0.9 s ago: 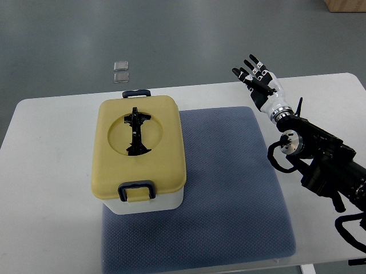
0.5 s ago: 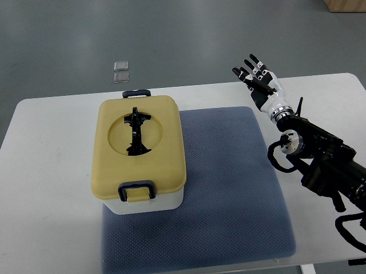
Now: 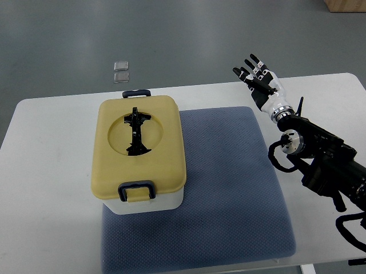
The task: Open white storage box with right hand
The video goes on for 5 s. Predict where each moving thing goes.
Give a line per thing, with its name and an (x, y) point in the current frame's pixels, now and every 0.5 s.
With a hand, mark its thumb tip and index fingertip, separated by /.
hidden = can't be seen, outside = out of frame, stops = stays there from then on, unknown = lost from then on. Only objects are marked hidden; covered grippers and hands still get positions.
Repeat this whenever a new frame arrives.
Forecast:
yellow box lid with black handle: (139, 146) (139, 146) (139, 146) (139, 146) (139, 146) (140, 146) (148, 131) (165, 92) (228, 70) (246, 107) (239, 123)
white and black robot hand: (246, 81)/(251, 55) (243, 75)/(246, 47) (206, 58)/(205, 19) (167, 103)/(114, 74) (162, 137)/(111, 138) (154, 133)/(126, 138) (156, 114)/(142, 120) (174, 70)/(159, 73) (241, 50)/(227, 54) (262, 91)/(247, 93) (255, 109)/(240, 110)

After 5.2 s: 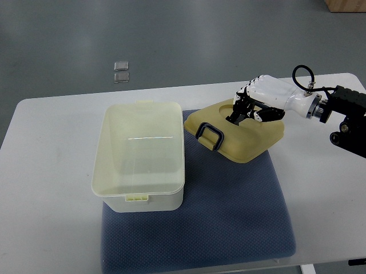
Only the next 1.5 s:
yellow box lid with black handle: (234, 129) (233, 141) stops
white and black robot hand: (251, 115)/(236, 115) (245, 130)/(219, 109) (247, 127)/(217, 98) (240, 87)/(232, 43)

